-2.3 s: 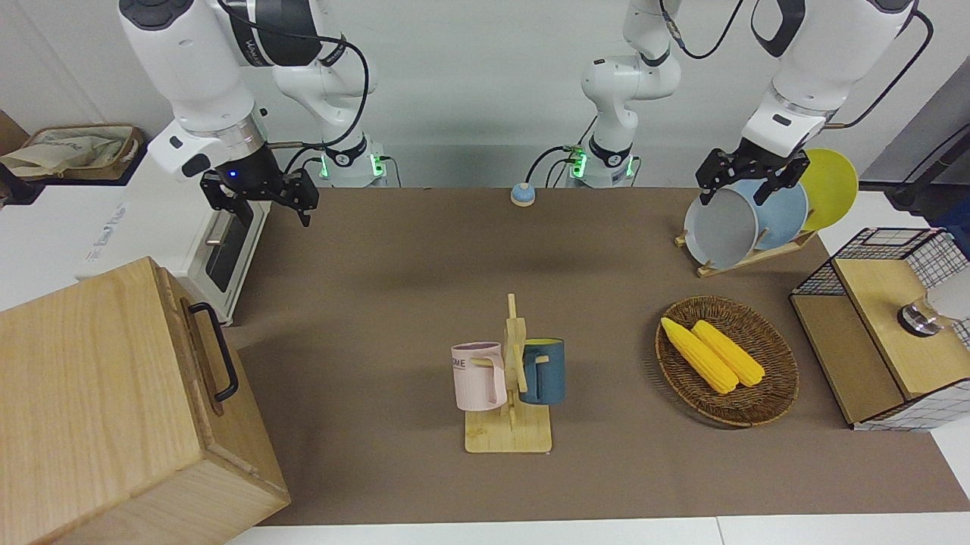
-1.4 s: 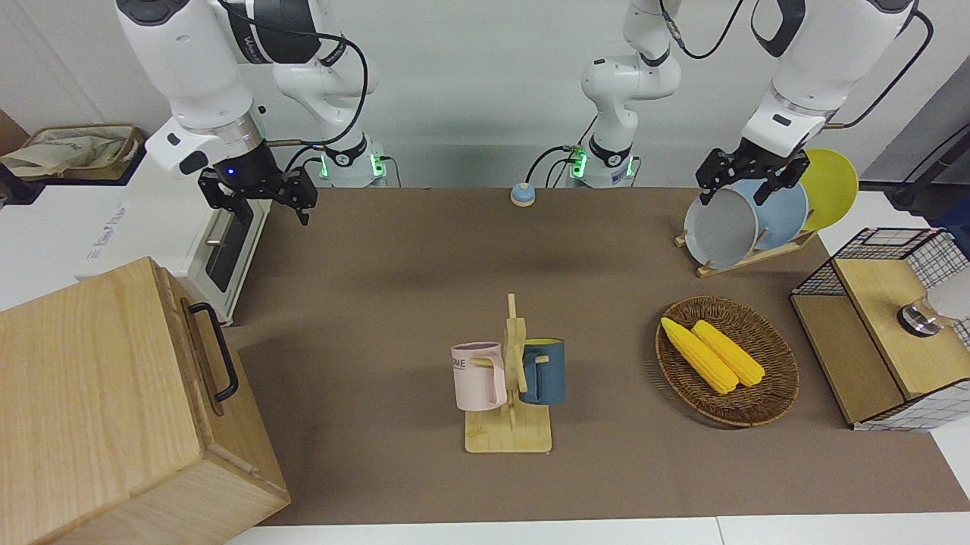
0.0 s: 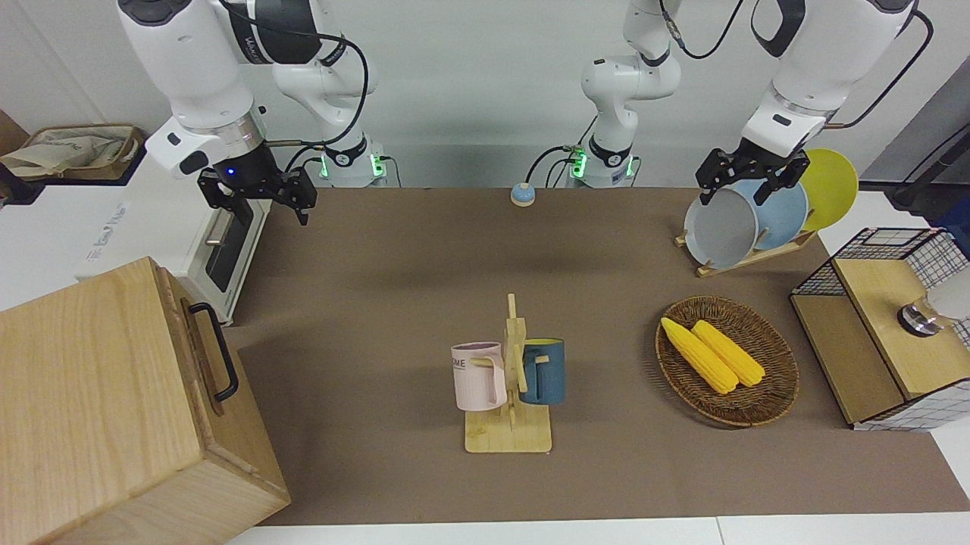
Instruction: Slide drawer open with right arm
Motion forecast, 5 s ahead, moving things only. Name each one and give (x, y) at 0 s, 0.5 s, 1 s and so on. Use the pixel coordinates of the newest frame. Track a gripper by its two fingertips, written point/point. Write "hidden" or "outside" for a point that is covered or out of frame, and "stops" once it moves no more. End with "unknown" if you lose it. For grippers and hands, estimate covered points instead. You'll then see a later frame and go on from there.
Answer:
left gripper: (241, 221)/(303, 224) (228, 220)/(293, 224) (217, 218)/(283, 229) (223, 231)/(282, 254) (230, 259)/(282, 289) (240, 278)/(286, 310) (273, 308)/(306, 334) (264, 323)/(290, 348) (221, 332)/(248, 359) (199, 337)/(229, 363) (203, 349)/(218, 363)

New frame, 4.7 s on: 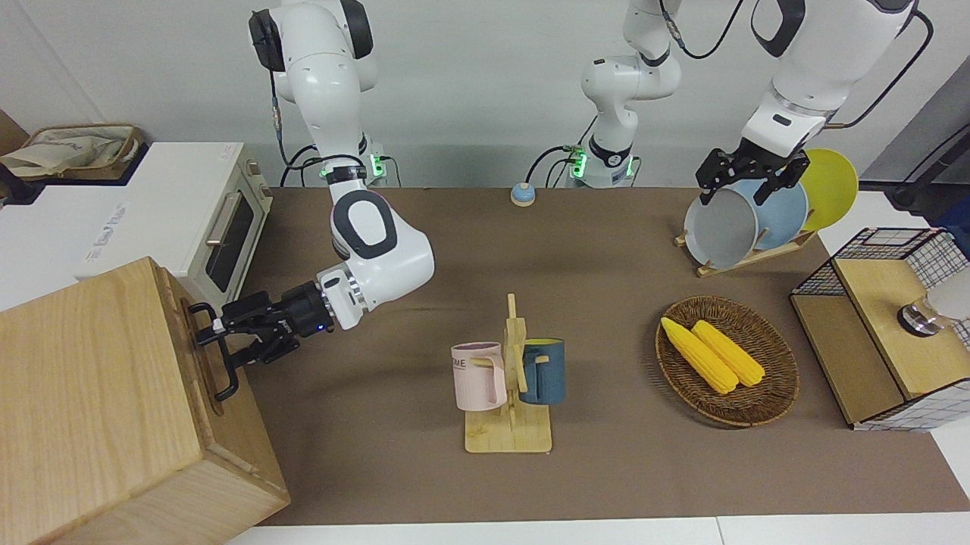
wooden drawer with black handle: (103, 412) (103, 412) (106, 410) (152, 390) (184, 376) (219, 360) (259, 342) (266, 338) stops
small green packet: hidden hidden hidden (214, 339) (242, 327) (275, 312) (315, 295) (322, 289) stops
left gripper: (199, 338)/(229, 363) (205, 354)/(214, 363) (208, 353)/(215, 363) (252, 334)/(259, 343) (284, 320)/(291, 330) (318, 305)/(326, 315) (359, 289)/(366, 299) (373, 280)/(381, 295) (378, 266)/(392, 298) (393, 261)/(411, 294) (413, 237)/(440, 265)

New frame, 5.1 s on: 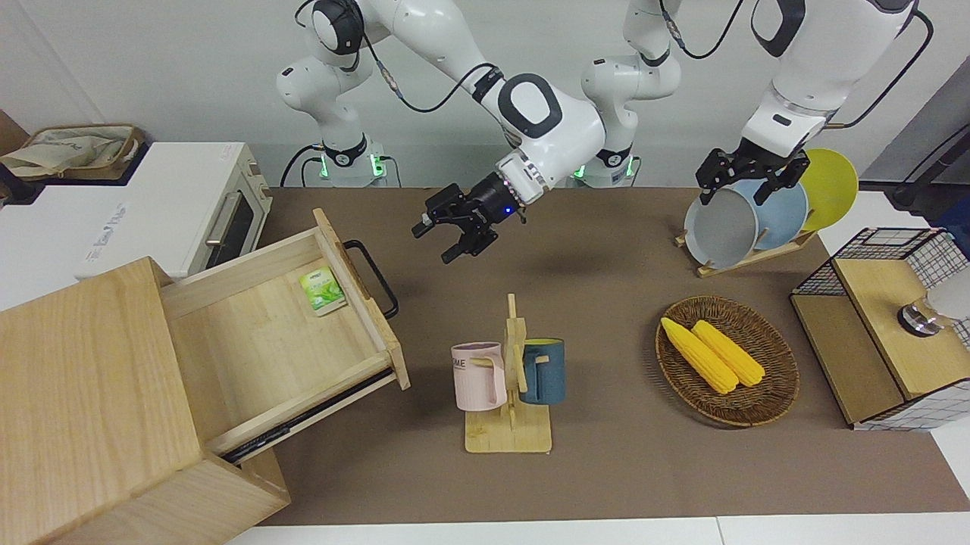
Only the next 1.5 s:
left gripper: (415, 233)/(444, 260) (389, 205)/(436, 228) (344, 188)/(404, 206) (326, 182)/(390, 195)

